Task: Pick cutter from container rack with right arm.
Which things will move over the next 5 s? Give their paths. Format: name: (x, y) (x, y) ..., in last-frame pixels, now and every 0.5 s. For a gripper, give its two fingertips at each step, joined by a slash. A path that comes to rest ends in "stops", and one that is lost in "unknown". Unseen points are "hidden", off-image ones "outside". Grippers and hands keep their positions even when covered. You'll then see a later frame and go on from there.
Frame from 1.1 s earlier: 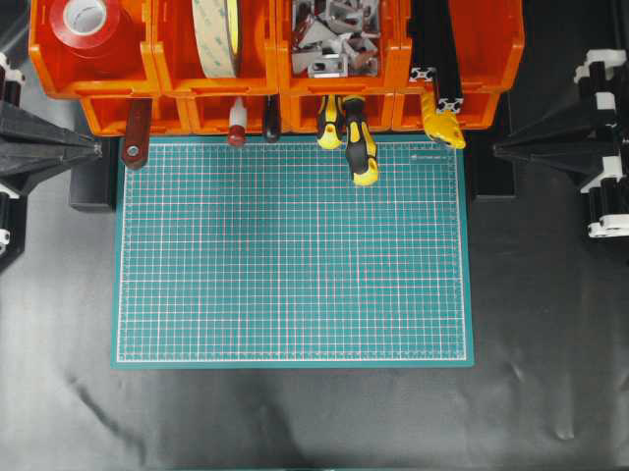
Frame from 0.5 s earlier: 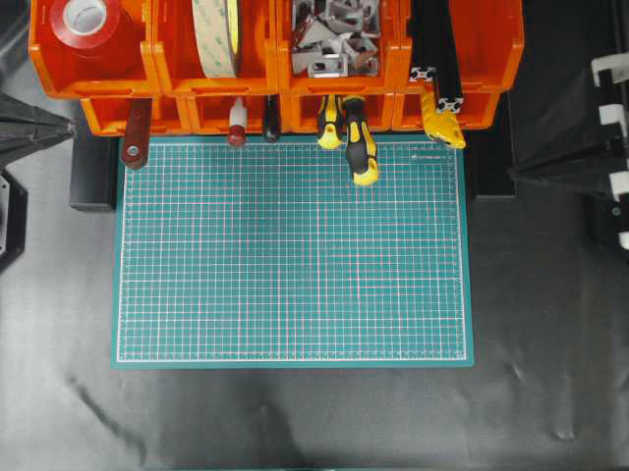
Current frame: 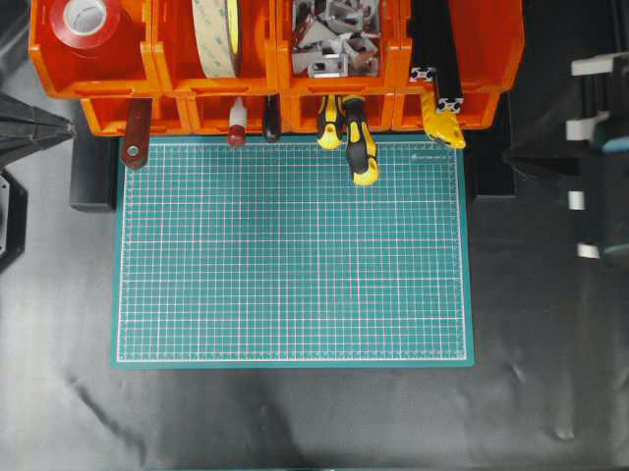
yellow utility cutter: (432, 98) (432, 98) (432, 98) (432, 98) (433, 96) (436, 88) (437, 97) (443, 144) (424, 222) (345, 277) (295, 303)
robot's left gripper: (77, 123)/(76, 131) (80, 126)/(79, 135) (74, 125)/(74, 133) (72, 126)/(72, 134) (75, 128)/(74, 136) (73, 128)/(72, 136) (65, 125)/(65, 133) (59, 123)/(58, 131) (52, 122)/(52, 131) stops
robot's right gripper: (502, 181)/(501, 167) (473, 201)/(472, 179) (453, 202)/(450, 139) (427, 182)/(428, 122) (430, 177)/(431, 126) (435, 161)/(436, 131) (435, 170)/(437, 141) (448, 209)/(454, 177) (432, 333)/(434, 302) (346, 383)/(335, 362) (301, 351)/(287, 330)

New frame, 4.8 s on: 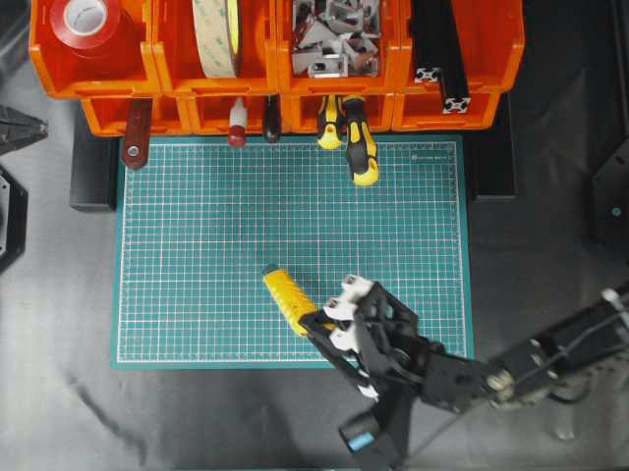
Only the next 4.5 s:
yellow utility cutter: (298, 309) (291, 293) (283, 277) (281, 267) (285, 264) (290, 261) stops
robot's left gripper: (49, 124)/(48, 132) (49, 125)/(49, 133) (49, 126)/(48, 134) (49, 126)/(48, 134) (47, 126)/(46, 134) (47, 141)/(46, 149) stops
robot's right gripper: (311, 366)/(297, 346) (301, 339)/(286, 319) (298, 324)/(284, 303) (309, 339)/(282, 299) (316, 349)/(288, 299) (341, 340)/(330, 268) (408, 357)/(388, 274) (430, 347)/(410, 263) (429, 342)/(410, 259) (427, 338)/(410, 255)

